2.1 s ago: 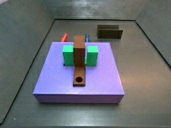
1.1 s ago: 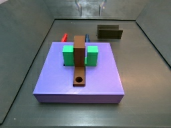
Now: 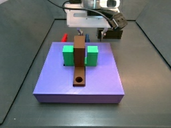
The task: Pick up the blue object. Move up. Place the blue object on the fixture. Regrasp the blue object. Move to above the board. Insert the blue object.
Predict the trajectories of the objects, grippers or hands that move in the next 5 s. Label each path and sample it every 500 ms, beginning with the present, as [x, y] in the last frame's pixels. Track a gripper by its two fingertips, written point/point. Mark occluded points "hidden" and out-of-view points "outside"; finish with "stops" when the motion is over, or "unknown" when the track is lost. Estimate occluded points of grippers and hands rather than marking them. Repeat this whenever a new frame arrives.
blue peg: [87, 39] [87, 39] [87, 39] [87, 39] [87, 39] [86, 39] [85, 39] [85, 34] [89, 29] [96, 24] [103, 19]
gripper: [101, 40]/[83, 40] [99, 45]/[82, 45] [96, 46]/[79, 45] [92, 46]/[81, 46] [91, 46]/[83, 46] [89, 46]/[82, 46] [88, 47]/[80, 47] [89, 38]/[80, 38] [93, 33]/[85, 33] [99, 25]/[91, 26] [108, 19]/[100, 20]

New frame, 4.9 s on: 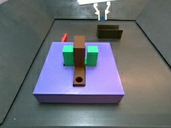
blue peg: [102, 19] [106, 22] [111, 24] [111, 25] [111, 27] stops
gripper: [106, 19]/[98, 20] [115, 18]/[107, 20] [115, 23]/[107, 24] [114, 25]/[107, 27] [119, 24]/[102, 27] [124, 16]/[107, 20] [128, 11]/[110, 15] [131, 9]/[113, 13] [131, 8]/[114, 12] [132, 9]/[114, 12] [129, 15]/[111, 18]

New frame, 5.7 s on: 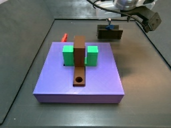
gripper: [127, 21]/[110, 23] [126, 23]/[108, 25] [122, 22]/[105, 22] [121, 26]/[104, 26] [117, 27]/[107, 27] [116, 25]/[109, 25] [116, 25]/[108, 25] [116, 24]/[108, 24] outside outside outside

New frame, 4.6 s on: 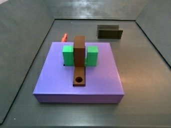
blue peg: hidden hidden hidden hidden hidden hidden [74, 50] [76, 60] [78, 63] [79, 66] [81, 69]
gripper: outside outside outside outside outside [87, 27]/[69, 26] [83, 44]/[65, 44] [83, 56]/[66, 55] [87, 58]/[70, 57] [87, 62]/[72, 62] [89, 67]/[74, 66]

